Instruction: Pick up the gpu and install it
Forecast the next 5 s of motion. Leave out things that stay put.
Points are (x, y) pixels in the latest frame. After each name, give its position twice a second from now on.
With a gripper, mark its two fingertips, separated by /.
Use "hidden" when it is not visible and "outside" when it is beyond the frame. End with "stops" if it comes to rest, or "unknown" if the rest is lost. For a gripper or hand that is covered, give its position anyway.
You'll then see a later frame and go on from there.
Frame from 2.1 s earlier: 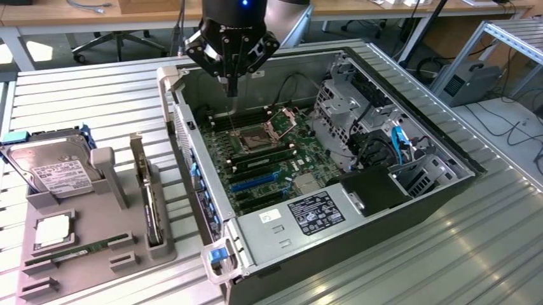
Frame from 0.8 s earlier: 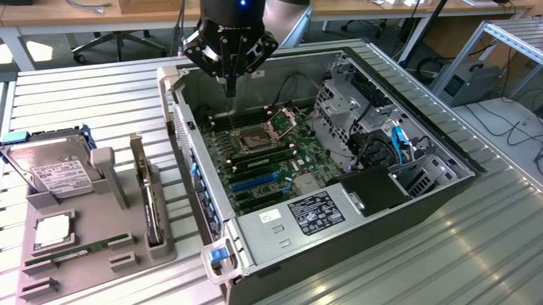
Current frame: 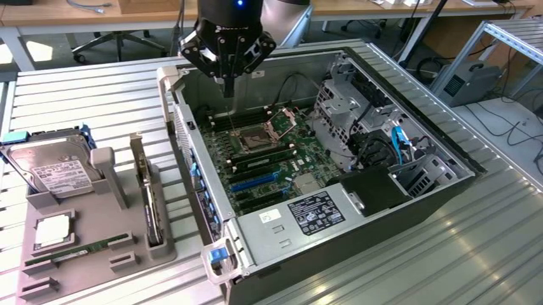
gripper: (227, 94)/(227, 94) (226, 94)/(226, 94) (225, 94)/(225, 94) (223, 94)/(223, 94) (222, 95)/(222, 95) (221, 95)/(220, 95) (218, 95)/(218, 95) stops

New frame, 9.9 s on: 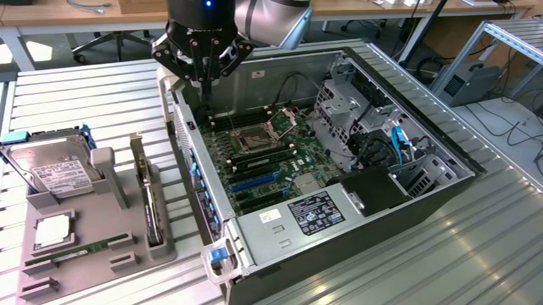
gripper: (206, 97)/(206, 97) (205, 97)/(205, 97) (205, 98)/(204, 98) (204, 98)/(203, 98) (203, 98)/(203, 98) (202, 98)/(202, 98) (201, 98)/(201, 98) (201, 98)/(200, 98) (200, 98)/(200, 98) (196, 99)/(195, 99) (192, 100)/(192, 100)

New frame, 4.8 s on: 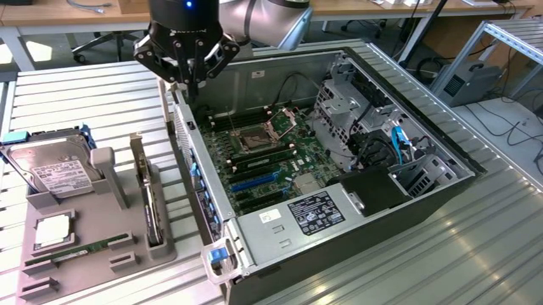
gripper: (193, 99)/(193, 99) (190, 100)/(190, 100) (187, 100)/(186, 100) (186, 101)/(185, 101) (185, 101)/(185, 101) (184, 101)/(184, 101) (183, 101)/(183, 101) (182, 101)/(182, 101) stops

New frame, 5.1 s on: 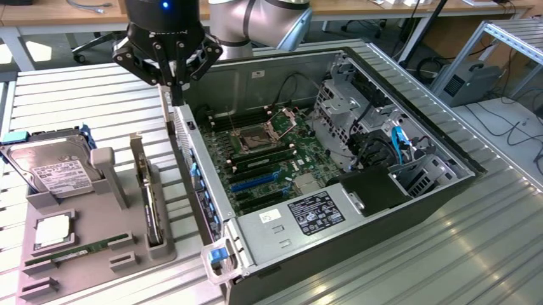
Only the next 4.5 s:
gripper: (178, 102)/(178, 102) (177, 102)/(176, 102) (175, 102)/(175, 102) (174, 103)/(174, 103) (173, 103)/(172, 103) (170, 103)/(170, 103) (169, 103)/(168, 104) stops

